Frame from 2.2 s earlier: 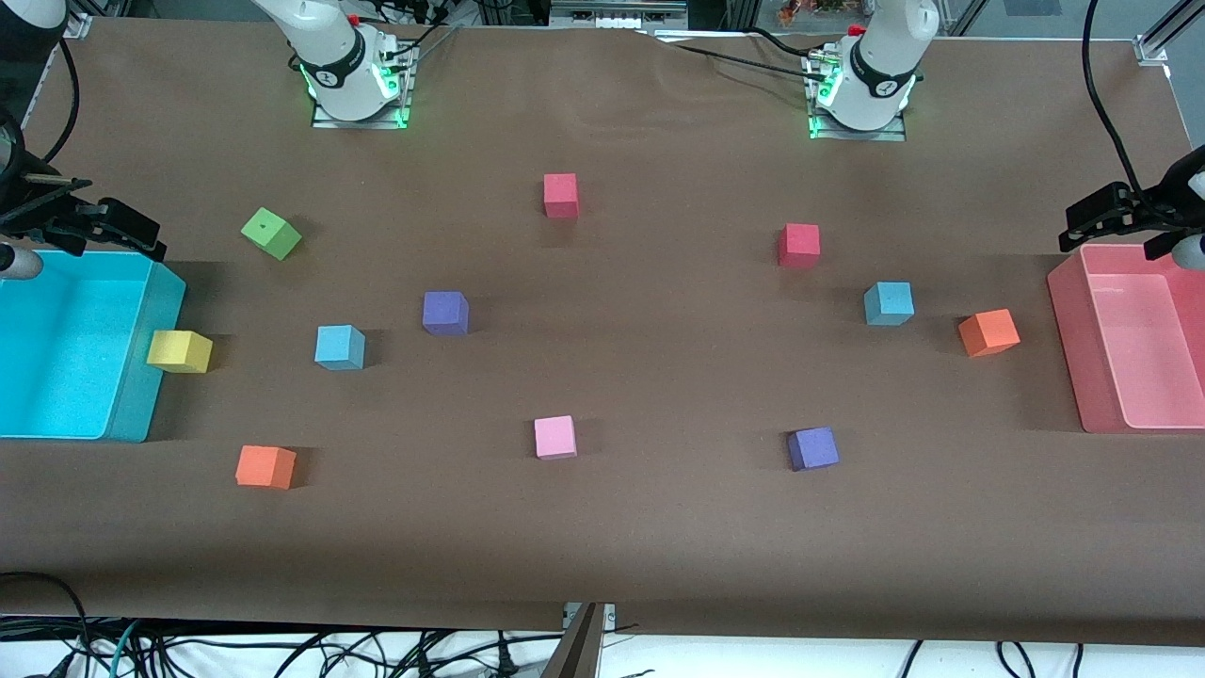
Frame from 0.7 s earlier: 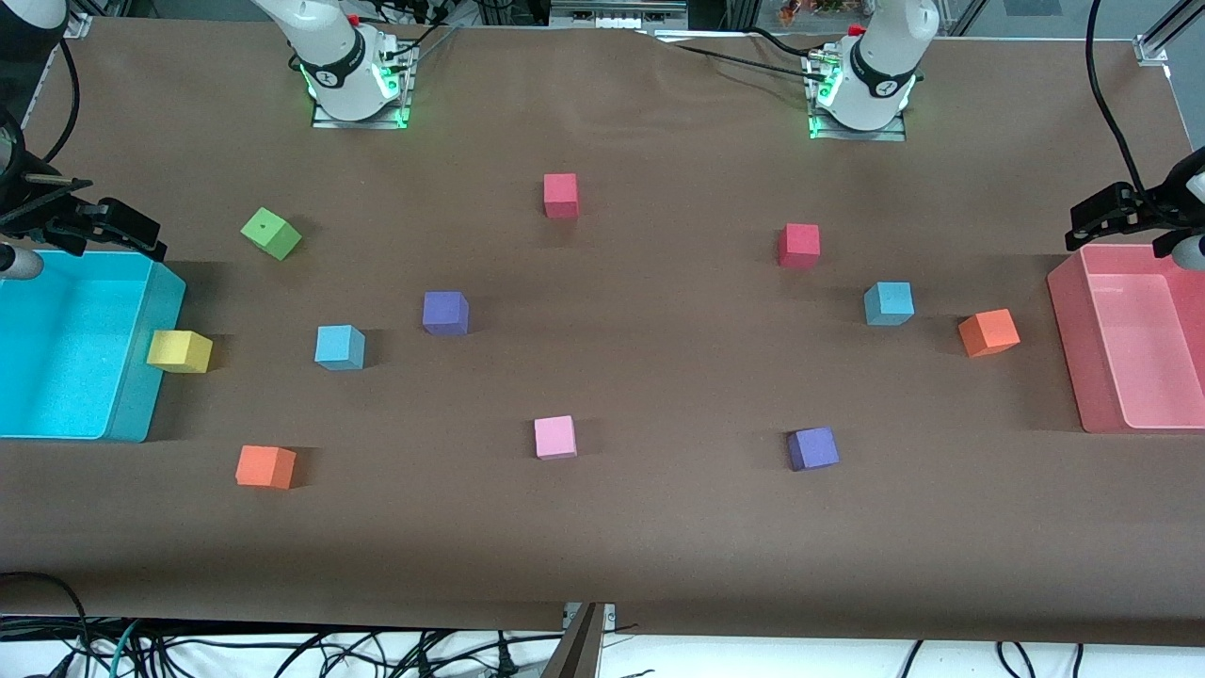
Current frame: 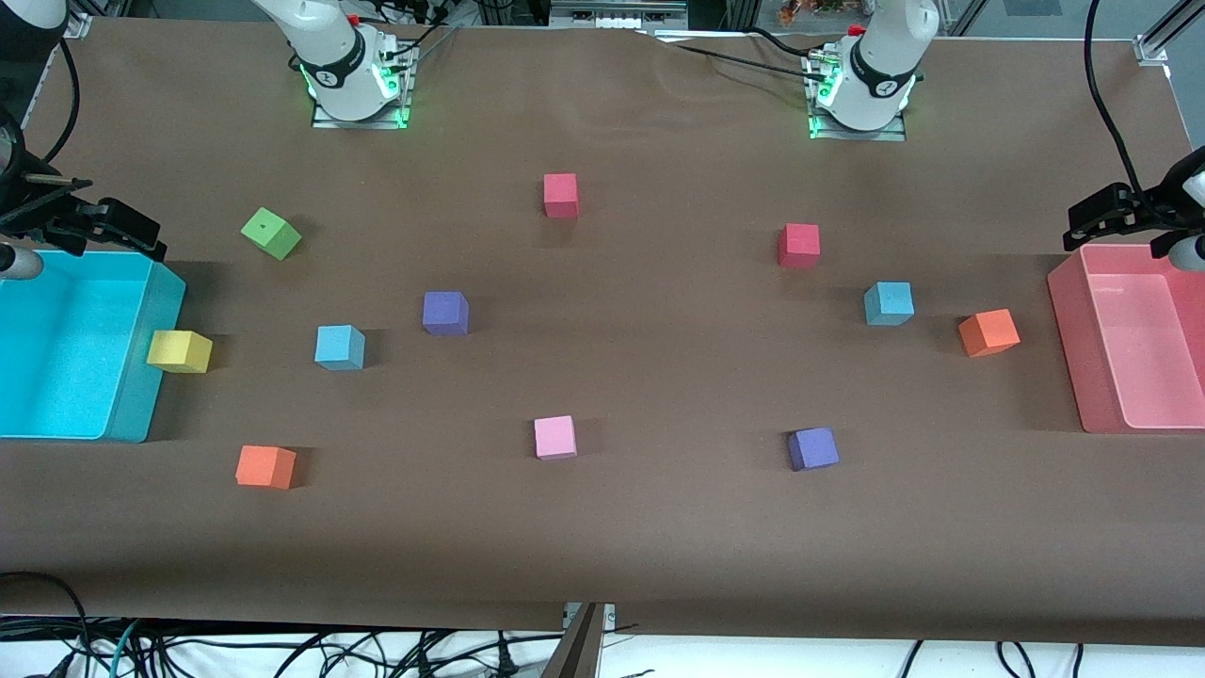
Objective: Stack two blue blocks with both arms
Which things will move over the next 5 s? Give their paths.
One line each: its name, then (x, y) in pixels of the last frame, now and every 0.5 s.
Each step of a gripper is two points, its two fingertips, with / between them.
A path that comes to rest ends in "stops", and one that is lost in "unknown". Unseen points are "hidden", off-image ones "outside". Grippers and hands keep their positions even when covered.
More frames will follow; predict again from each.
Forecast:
robot's right gripper: (87, 250)/(159, 255) (87, 250)/(159, 255) (87, 250)/(159, 255) (87, 250)/(159, 255) (102, 258)/(173, 263) (197, 300)/(259, 300) (267, 339)/(324, 336) (297, 347)/(349, 344) (303, 343)/(353, 341) (312, 348)/(359, 346) (319, 350)/(348, 348)

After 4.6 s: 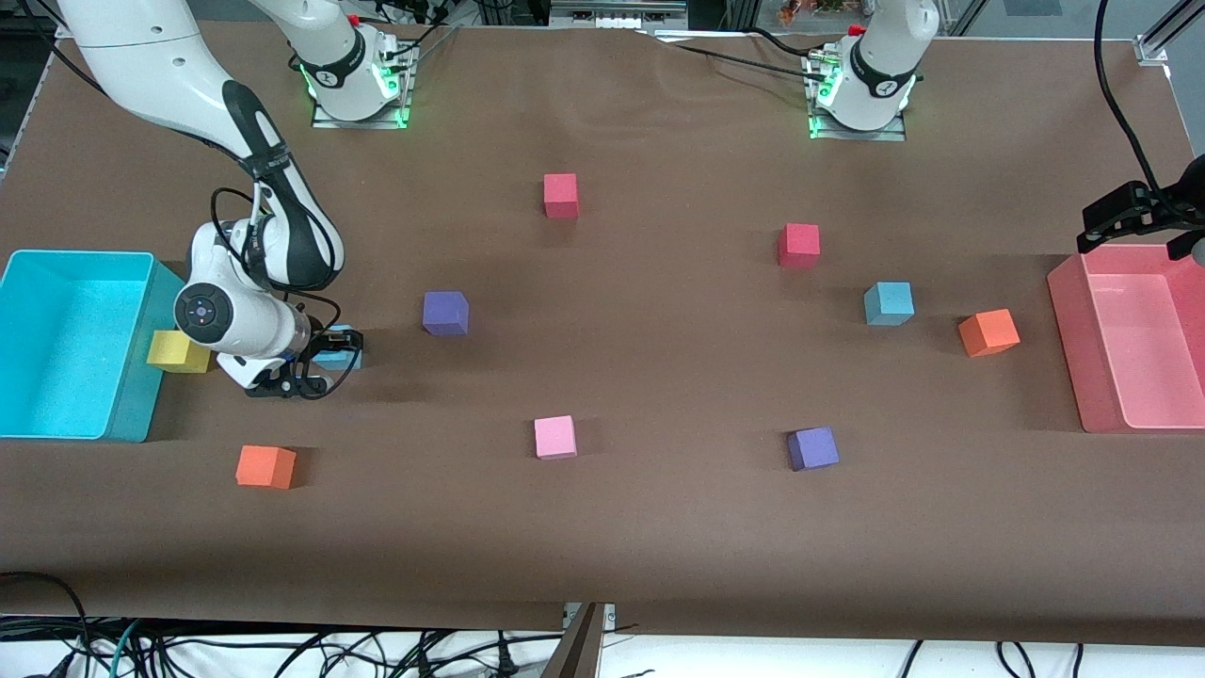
light blue block: (339, 347) (338, 348) (392, 341) (459, 331) hidden hidden (627, 299) stops
robot's left gripper: (1086, 246)/(1171, 251) (1086, 246)/(1171, 251) (1086, 246)/(1170, 252) (1083, 248)/(1167, 254) (1077, 252)/(1159, 258) (1067, 258)/(1148, 264) (1075, 248)/(1156, 254) (1057, 251)/(1137, 258) (973, 285)/(1042, 289) (919, 305)/(977, 309) (882, 298)/(932, 298)
robot's right gripper: (315, 348)/(354, 346) (315, 350)/(344, 348) (356, 343)/(388, 340) (491, 326)/(522, 322) (576, 308)/(606, 307) (605, 292)/(634, 289) (609, 298)/(636, 294) (605, 305)/(647, 300) (602, 314)/(651, 308) (596, 316)/(650, 308) (589, 318)/(639, 291)

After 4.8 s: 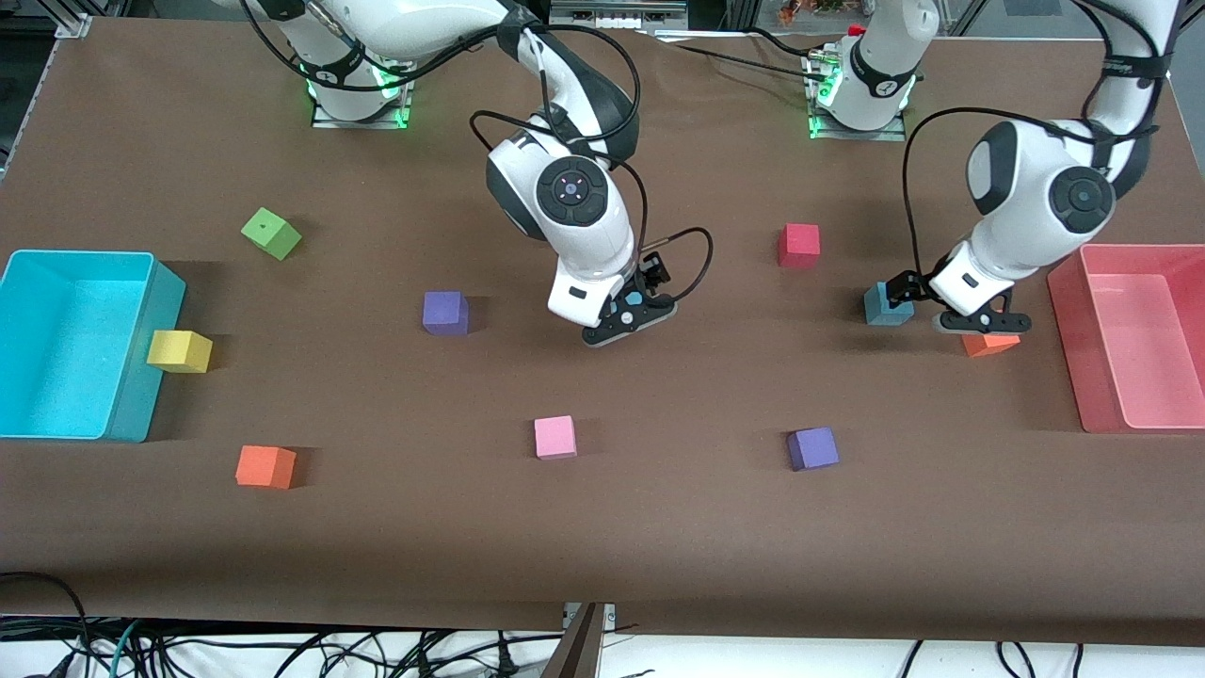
light blue block: (889, 303) (889, 303) (889, 303) (888, 304) (872, 309) (727, 276) (660, 283) (638, 294) (630, 290) stops
robot's left gripper: (894, 304)/(947, 306) (877, 294)/(925, 294) (870, 301)/(917, 300) (876, 305)/(904, 305) (858, 303)/(890, 305) (710, 268)/(743, 267) (623, 274)/(655, 270) (624, 294)/(653, 288) (608, 290)/(637, 283) stops
robot's right gripper: (595, 315)/(648, 293) (574, 334)/(618, 299) (569, 349)/(604, 309) (567, 337)/(594, 293) (579, 329)/(592, 281) (579, 327)/(589, 278) stops

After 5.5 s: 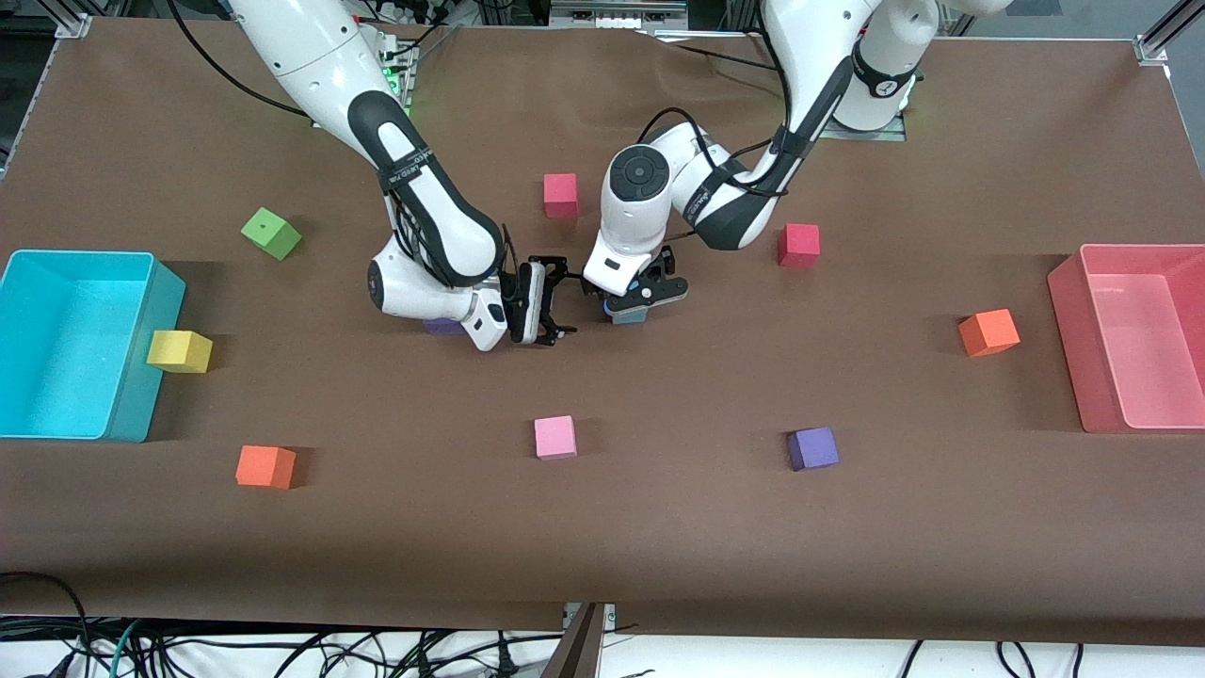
robot's left gripper: (601, 294)/(649, 281) (606, 295)/(656, 281) (712, 281)/(772, 269) (914, 293)/(980, 293) (971, 260)/(1040, 262) (969, 252)/(1039, 256) (974, 253)/(1045, 255) (977, 253)/(1047, 255) (989, 254)/(1060, 255) (986, 250)/(1056, 251) (982, 240)/(1051, 242)
robot's right gripper: (574, 327)/(581, 279) (574, 327)/(581, 279) (573, 328)/(580, 280) (557, 322)/(559, 273) (469, 300)/(459, 248) (383, 280)/(388, 226) (315, 271)/(355, 232) (218, 285)/(279, 266) (110, 280)/(178, 271) (111, 240)/(180, 249) (95, 225)/(163, 241)

